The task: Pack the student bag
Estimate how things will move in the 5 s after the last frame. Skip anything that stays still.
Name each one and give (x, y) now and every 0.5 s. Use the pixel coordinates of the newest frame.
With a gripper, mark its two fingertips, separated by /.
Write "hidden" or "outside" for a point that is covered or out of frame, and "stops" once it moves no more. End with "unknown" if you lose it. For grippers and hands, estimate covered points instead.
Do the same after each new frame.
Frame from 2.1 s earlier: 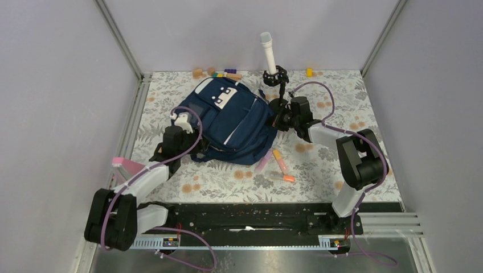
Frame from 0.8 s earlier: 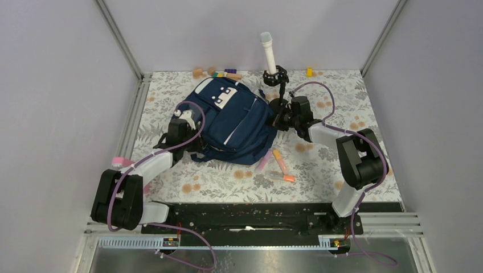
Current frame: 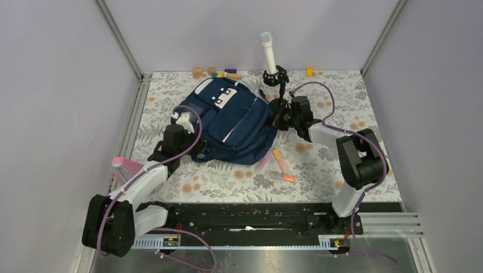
robot's left gripper: (206, 143)/(206, 143) (213, 148)/(213, 148) (224, 153)/(224, 153) (233, 153)/(233, 153) (241, 153)/(241, 153) (245, 152)/(245, 152) (247, 152)/(247, 152) (248, 152)/(248, 151) (248, 152)/(248, 151) (247, 151)/(247, 151) (239, 152)/(252, 144)
robot's right gripper: (265, 122)/(265, 122) (265, 121)/(265, 121) (263, 123)/(263, 123) (262, 125)/(262, 125) (259, 127)/(259, 127) (258, 129)/(261, 129) (266, 133)/(276, 129) (253, 167)/(260, 155) (240, 160)/(248, 152) (246, 153)/(247, 152) (249, 154)/(249, 154)

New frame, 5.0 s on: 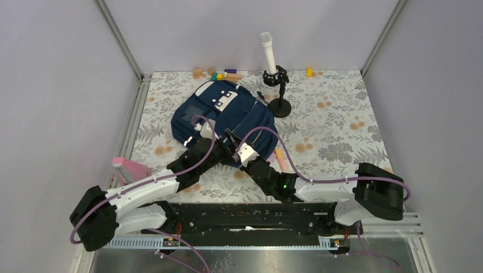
robot's left gripper: (239, 152)/(252, 145) (219, 158)/(235, 153) (221, 136)/(242, 145) (238, 139)/(252, 156) (244, 140)/(249, 145) (247, 143)/(247, 143) (246, 143)/(246, 143) (237, 143)/(237, 144) (228, 133)/(244, 141) (241, 123)/(254, 130) (248, 126)/(248, 126)
robot's right gripper: (249, 154)/(249, 154) (252, 152)/(252, 152) (255, 147)/(255, 147) (260, 145)/(260, 145) (260, 146)/(260, 146) (266, 137)/(266, 137) (272, 129)/(272, 129) (270, 125)/(270, 125) (265, 128)/(265, 128) stops

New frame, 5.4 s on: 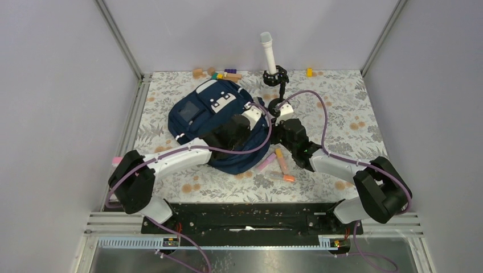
navy blue backpack: (220, 126) (216, 131) (211, 137) (209, 139) (209, 139) (209, 139) (209, 139) (208, 139) (207, 139) (206, 138) (203, 137)
robot's left gripper: (240, 131)/(241, 131) (228, 139)/(229, 139) (214, 147)/(218, 151) (226, 147)/(238, 160) (236, 157)/(242, 165) (236, 159)/(237, 159) (234, 159)/(234, 159) (231, 160)/(231, 160) (227, 161)/(227, 161) stops
robot's right gripper: (267, 128)/(267, 128) (261, 133)/(261, 133) (252, 148)/(252, 148) (252, 149)/(252, 149) (253, 149)/(253, 149) (254, 149)/(254, 149) (254, 147)/(254, 147) (252, 137)/(252, 137) (246, 130)/(246, 130) (243, 124)/(243, 124) (239, 117)/(239, 117)

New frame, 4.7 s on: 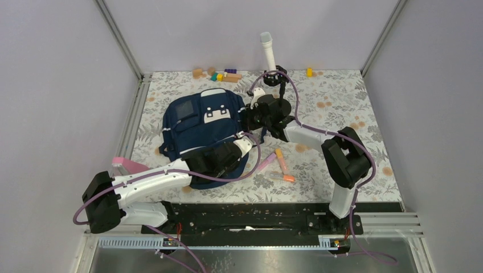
robot's left gripper: (226, 161)/(226, 161) (225, 159)/(225, 159) (233, 151)/(233, 151) (231, 134)/(249, 148) (187, 128)/(209, 132) (186, 134)/(207, 137) stops
robot's right gripper: (243, 122)/(243, 122) (238, 117)/(238, 117) (246, 111)/(256, 108) (258, 116)/(268, 112) (238, 127)/(244, 121) (225, 131)/(231, 126) (220, 137)/(227, 133) (221, 146)/(229, 140) (229, 141)/(233, 130) (225, 146)/(225, 132) (225, 150)/(225, 136)

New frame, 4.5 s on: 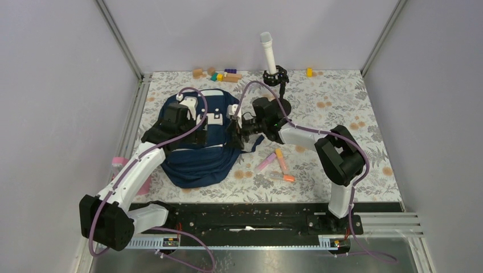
robot's right gripper: (224, 146)/(225, 133) (225, 150)/(225, 136) (226, 146)/(226, 132) (225, 147)/(225, 133) (229, 151)/(229, 136) (226, 150)/(225, 135) (226, 150)/(225, 140) (230, 156)/(229, 149) (225, 155)/(225, 145) (226, 149)/(226, 149) (227, 153)/(227, 153)

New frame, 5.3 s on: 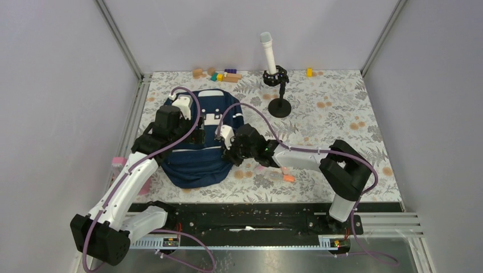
navy blue backpack: (200, 139) (200, 142) (202, 140) (203, 136) (205, 135) (206, 134) (212, 135) stops
robot's left gripper: (182, 130)/(205, 133) (182, 130)/(205, 133) (186, 130)/(208, 133) (205, 139)/(223, 152) (205, 145)/(218, 156) (217, 151)/(217, 152) (227, 151)/(228, 151) (227, 142)/(240, 149) (212, 151)/(225, 159) (219, 159)/(220, 159) (224, 159)/(224, 159)
robot's right gripper: (223, 159)/(223, 159) (209, 169)/(209, 169) (222, 152)/(222, 152) (233, 141)/(233, 141) (239, 135)/(239, 135) (243, 138)/(243, 138) (247, 143)/(247, 143) (244, 148)/(244, 148) (244, 147)/(244, 147) (244, 147)/(244, 147) (238, 152)/(238, 152)

